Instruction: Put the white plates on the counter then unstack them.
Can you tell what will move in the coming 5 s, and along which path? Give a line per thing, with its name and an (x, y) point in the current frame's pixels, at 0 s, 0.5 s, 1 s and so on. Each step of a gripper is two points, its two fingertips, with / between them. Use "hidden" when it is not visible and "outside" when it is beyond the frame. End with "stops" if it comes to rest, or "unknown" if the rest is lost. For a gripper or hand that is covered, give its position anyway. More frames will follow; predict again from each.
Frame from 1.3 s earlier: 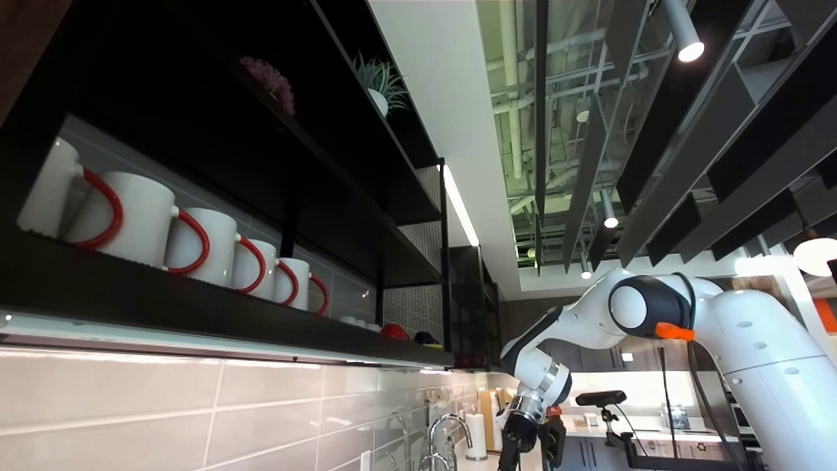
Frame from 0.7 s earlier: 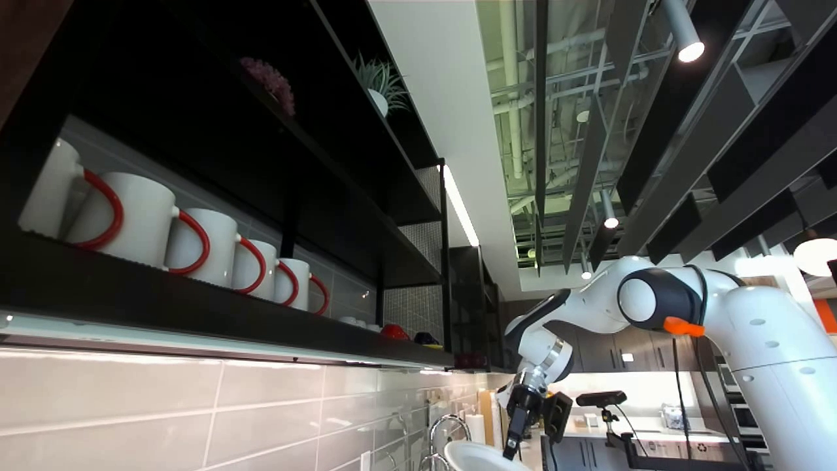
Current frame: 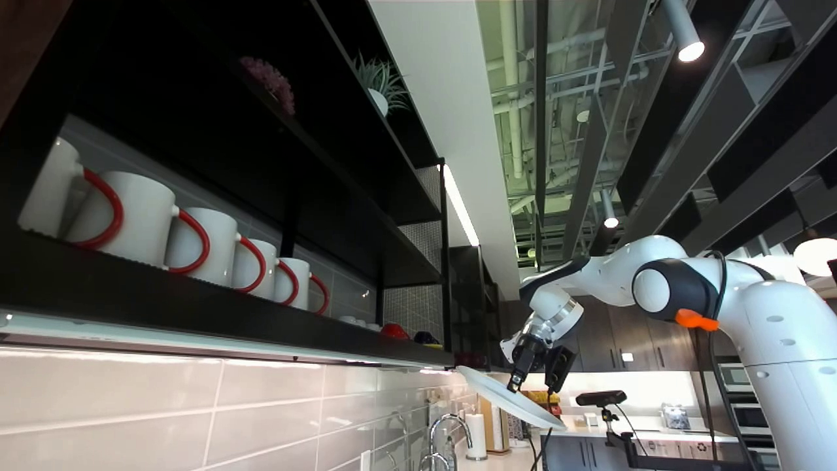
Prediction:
white plate: (511, 398) (472, 350) (429, 317) (424, 315) (412, 300) (393, 291) (370, 296) (359, 320) (356, 326) stops
gripper: (513, 394)/(513, 393) (483, 360)/(483, 359) (450, 331)/(450, 330) (448, 329)/(448, 329) (438, 319)/(438, 318) (419, 306)/(419, 305) (401, 312)/(401, 311) (389, 327)/(389, 326) (385, 331)/(380, 317) (409, 330)/(397, 302) (450, 336)/(439, 309)

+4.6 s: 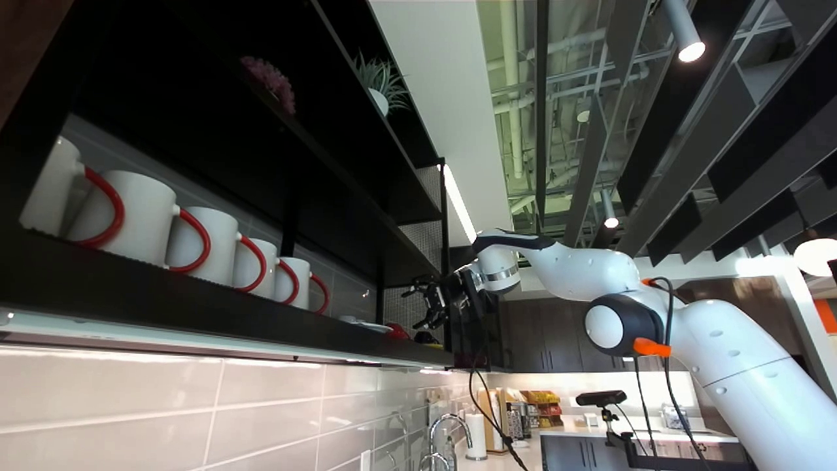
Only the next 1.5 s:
gripper: (415, 329)/(403, 300) (460, 340)/(450, 314) (499, 361)/(499, 343) (492, 373)/(503, 363)

